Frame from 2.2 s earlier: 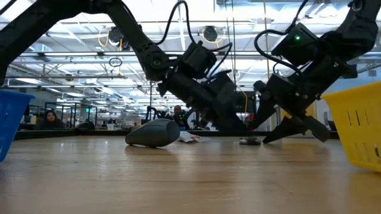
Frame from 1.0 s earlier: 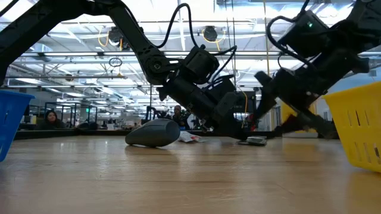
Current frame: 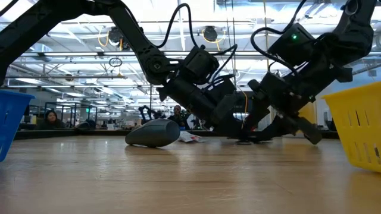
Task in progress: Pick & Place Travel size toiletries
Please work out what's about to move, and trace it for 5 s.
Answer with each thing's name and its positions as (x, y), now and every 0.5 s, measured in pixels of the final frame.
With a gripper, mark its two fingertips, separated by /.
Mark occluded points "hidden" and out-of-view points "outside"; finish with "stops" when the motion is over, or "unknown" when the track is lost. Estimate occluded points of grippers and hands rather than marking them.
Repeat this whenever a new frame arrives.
small dark flat packet: (248, 141) (248, 141) (245, 134) (223, 97) hidden hidden hidden hidden hidden hidden hidden
flat silvery plastic packet: (244, 142) (244, 142) (233, 142) stops
robot's left gripper: (244, 142)/(244, 142) (244, 143)/(244, 143) (236, 134)/(236, 133) (203, 100)/(204, 101) (195, 48)/(196, 48) (202, 81)/(203, 80) (208, 80)/(209, 80) (206, 84)/(207, 84) (207, 96)/(209, 96) (219, 133)/(219, 132) (218, 141)/(218, 141)
robot's right gripper: (249, 144)/(241, 133) (251, 144)/(246, 137) (251, 142)/(251, 141) (236, 114)/(236, 114) (251, 63)/(250, 63) (319, 0)/(319, 3) outside outside/(354, 0) (252, 115)/(254, 121) (239, 141)/(238, 143) (254, 156)/(250, 158)

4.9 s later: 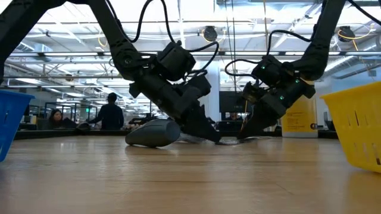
flat silvery plastic packet: (233, 141) (220, 140) (221, 141) (225, 139) (223, 135) (222, 130) hidden hidden hidden hidden hidden
white and red pouch: (190, 137) (179, 136) stops
robot's left gripper: (220, 139)/(220, 139) (206, 132)/(207, 132) (221, 146)/(222, 146) (222, 148)/(223, 148) (229, 141)/(230, 141) (221, 113)/(222, 112) (185, 119)/(187, 119) (187, 118)/(189, 118) (190, 119)/(192, 119) (191, 119)/(192, 119) (189, 122)/(191, 122)
robot's right gripper: (250, 153)/(247, 155) (262, 159)/(257, 164) (256, 153)/(256, 162) (248, 146)/(248, 158) (238, 148)/(242, 155) (236, 141)/(237, 141) (301, 66)/(301, 67) outside outside outside/(376, 73) (259, 118)/(259, 116)

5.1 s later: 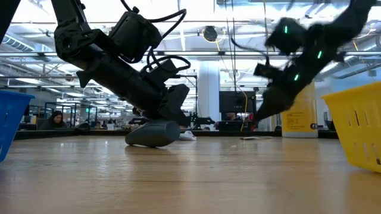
black comb in clear wrapper: (256, 138) (249, 139) (276, 146) (276, 146) (261, 143) (261, 143) (250, 139) (243, 139) (244, 132) (274, 87) (321, 15)
robot's left gripper: (189, 122)/(190, 122) (187, 120)/(189, 120) (220, 99)/(221, 98) (253, 123)/(254, 122) (255, 118)/(257, 118) (265, 122)/(266, 121) (253, 151)/(254, 150) (254, 151)/(254, 151) (246, 129)/(246, 128) (195, 122)/(196, 122) (195, 116)/(196, 116)
robot's right gripper: (252, 123)/(254, 121) (251, 142)/(251, 142) (242, 133)/(242, 133) (295, 144)/(295, 144) (278, 144)/(278, 144) (277, 139)/(277, 143) (273, 144)/(270, 157) (261, 152)/(262, 157) (260, 149)/(260, 149) (270, 99)/(270, 99) outside

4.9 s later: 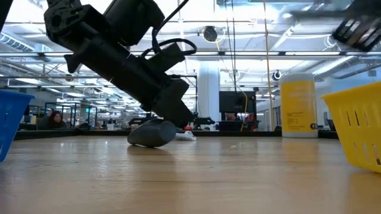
white and red pouch: (177, 136) (177, 136) (177, 136) (177, 136) (176, 135) (172, 132) (169, 130) (126, 63) hidden hidden hidden
robot's left gripper: (194, 117)/(195, 117) (197, 114)/(197, 114) (193, 119)/(194, 119) (193, 118)/(194, 118) (176, 60)/(176, 60) (168, 117)/(174, 117) (175, 142)/(181, 143) (144, 77)/(144, 76) outside outside (112, 68)/(122, 62)
robot's right gripper: (367, 19)/(366, 20) outside outside outside/(331, 42) (238, 64)/(233, 70) (203, 132)/(207, 130) (209, 141)/(213, 139) (210, 140)/(214, 139) (203, 122)/(207, 123) (193, 106)/(196, 107) (201, 111)/(206, 110)

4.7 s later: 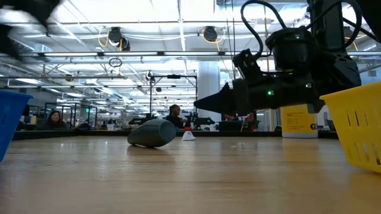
dark gray bottle: (152, 133) (152, 133) (152, 133) (90, 81) (27, 30) hidden hidden hidden hidden hidden hidden
robot's left gripper: (21, 65)/(43, 34) (138, 90)/(138, 85) (158, 136)/(137, 139) (158, 141)/(160, 138) outside outside outside outside outside outside outside
robot's right gripper: (193, 110)/(197, 109) (201, 113)/(206, 112) (202, 121)/(207, 120) (202, 119)/(207, 119) (194, 105)/(200, 106) (162, 90)/(167, 91) (161, 94)/(166, 94) (161, 98)/(165, 99) stops

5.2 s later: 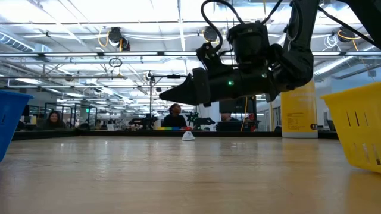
robot's left gripper: outside (8, 87)/(8, 86) outside outside outside outside outside outside outside outside outside

